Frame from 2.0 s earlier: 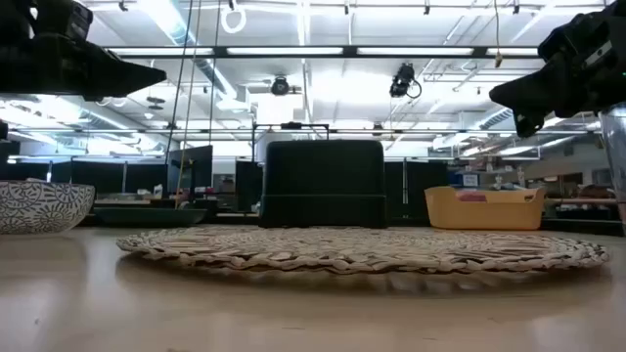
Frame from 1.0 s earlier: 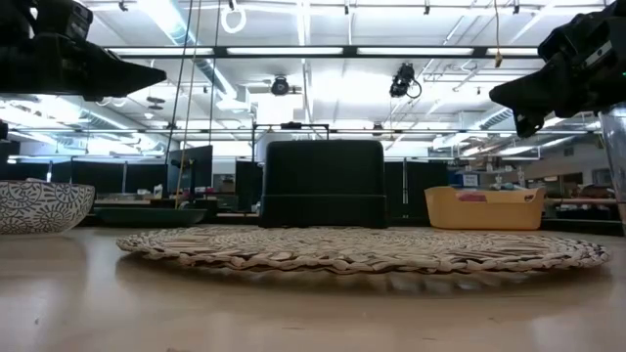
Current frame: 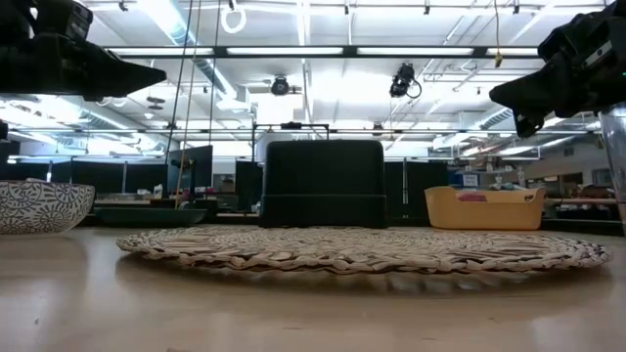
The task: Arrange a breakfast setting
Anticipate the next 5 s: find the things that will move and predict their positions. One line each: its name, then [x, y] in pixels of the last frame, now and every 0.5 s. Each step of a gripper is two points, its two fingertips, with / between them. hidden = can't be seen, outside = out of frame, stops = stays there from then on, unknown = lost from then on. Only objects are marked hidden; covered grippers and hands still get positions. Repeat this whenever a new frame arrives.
patterned ceramic bowl: [37, 206] [37, 206] [37, 206] [37, 206] [37, 206] [37, 206] [37, 206] [37, 206] [37, 206] [50, 207] [100, 174]
robot's left gripper: [167, 78]/[166, 78] [167, 78]/[166, 78] [167, 64]/[165, 61] [171, 49]/[170, 45] [199, 71]/[199, 71] [147, 45]/[147, 42] [84, 116]/[91, 107] [56, 168]/[71, 165] [65, 204]/[76, 208] [64, 207]/[68, 210] [88, 191]/[89, 191]

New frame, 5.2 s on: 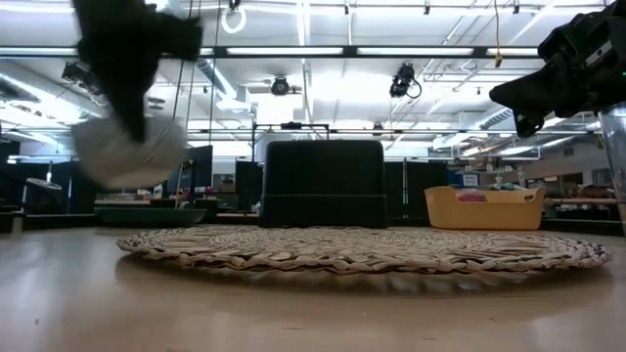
patterned ceramic bowl: [129, 152] [279, 72] [333, 159] [334, 180] [340, 196] [346, 201] stops
robot's left gripper: [149, 134]/[150, 133] [260, 71]/[257, 69] [308, 163]/[305, 164] [310, 183]/[308, 183] [319, 195]/[315, 197] [322, 177]/[313, 183] [269, 57]/[254, 44] outside outside outside outside
robot's right gripper: [488, 94]/[486, 96] [488, 94]/[486, 96] [488, 94]/[486, 96] [487, 94]/[486, 96] [487, 91]/[485, 93] [487, 89]/[485, 91] [487, 89]/[485, 91] [487, 87]/[485, 89] [486, 62]/[485, 64] [494, 22]/[492, 24] [486, 43]/[484, 47]

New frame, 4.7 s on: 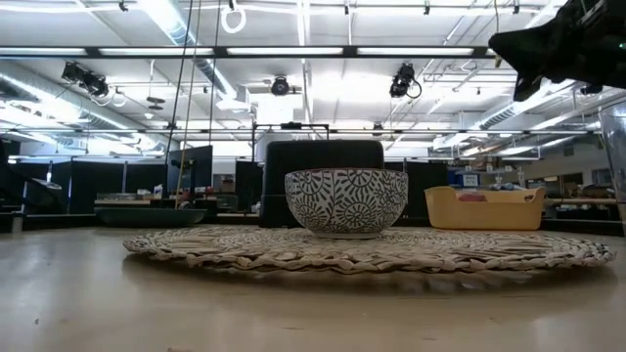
panda cereal box: hidden hidden hidden hidden hidden hidden hidden [39, 54] [117, 36] [163, 23] [204, 10]
robot's right gripper: [486, 42]/[484, 44] [487, 42]/[482, 48] [487, 43]/[481, 52] [485, 54]/[480, 63] [485, 54]/[480, 63] [502, 34]/[493, 43] [491, 39]/[481, 51] [486, 23]/[469, 43] [429, 28]/[416, 54] [381, 19]/[374, 50] outside/[368, 30]

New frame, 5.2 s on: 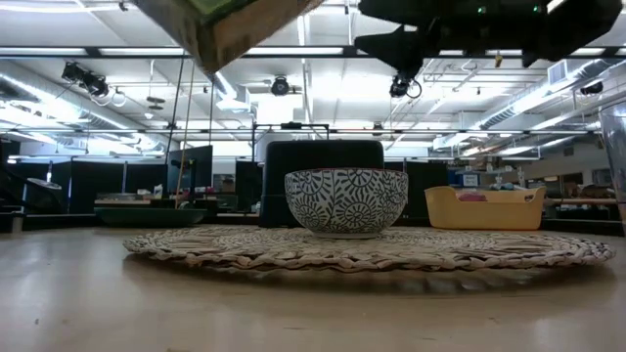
panda cereal box: [220, 5] [243, 2] [260, 2] [280, 1] [289, 1] [285, 1] [290, 2] [320, 3] [357, 7] [397, 21] [432, 35]
robot's right gripper: [355, 6]/[351, 41] outside/[333, 36] outside/[309, 11] outside outside outside outside outside outside outside outside/[487, 18]

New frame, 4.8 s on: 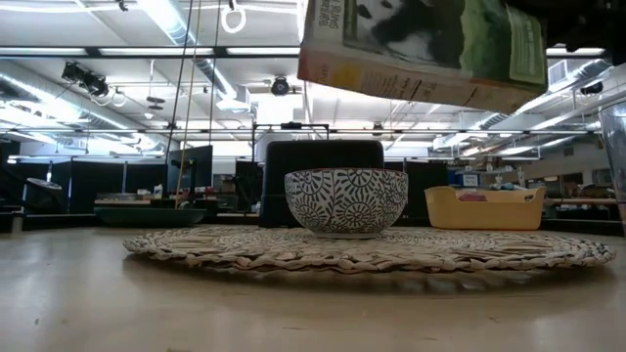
panda cereal box: [423, 31] [445, 41] [444, 48] [443, 54] [442, 61] [441, 64] [441, 68] [441, 70] [444, 69] [446, 69] [450, 67]
robot's right gripper: outside/[478, 15] [518, 0]/[493, 21] [520, 10]/[496, 30] [512, 17]/[489, 36] [510, 8]/[487, 26] [506, 2]/[480, 20] [503, 13]/[479, 30] [511, 4]/[486, 21] outside/[497, 8] [520, 6]/[494, 24] outside/[496, 13]

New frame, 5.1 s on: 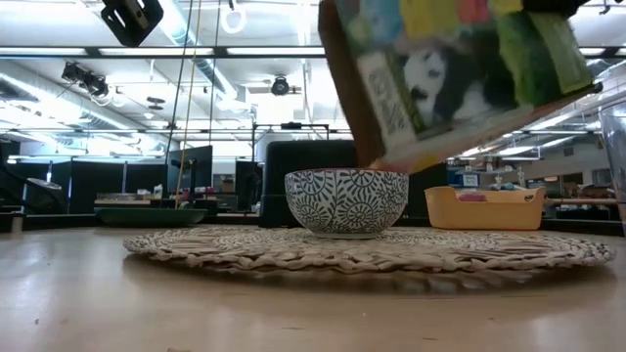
panda cereal box: [451, 66] [441, 71] [431, 76] [427, 77] [442, 63] [447, 66] [440, 64] [425, 63] [452, 62] [417, 63] [424, 77]
robot's right gripper: [519, 4]/[493, 21] [515, 1]/[487, 20] outside/[465, 17] [495, 10]/[469, 26] outside/[490, 15] outside/[495, 14] [515, 3]/[489, 20] outside/[475, 14] outside/[499, 13] outside/[467, 13] [494, 14]/[470, 29]

